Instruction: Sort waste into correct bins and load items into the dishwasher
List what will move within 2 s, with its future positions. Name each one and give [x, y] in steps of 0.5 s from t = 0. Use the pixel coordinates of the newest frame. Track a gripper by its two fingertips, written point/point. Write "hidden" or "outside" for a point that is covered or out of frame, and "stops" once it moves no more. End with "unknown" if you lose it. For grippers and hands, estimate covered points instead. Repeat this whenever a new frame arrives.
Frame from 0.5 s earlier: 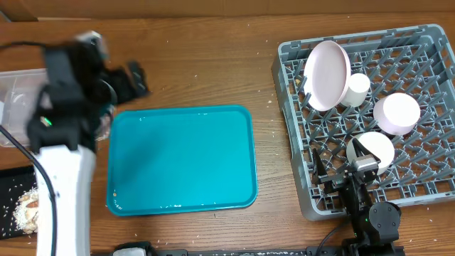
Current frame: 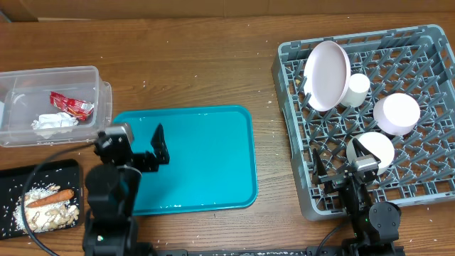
robot's left gripper: [121, 128]/[159, 125] [122, 149]/[159, 147] stops

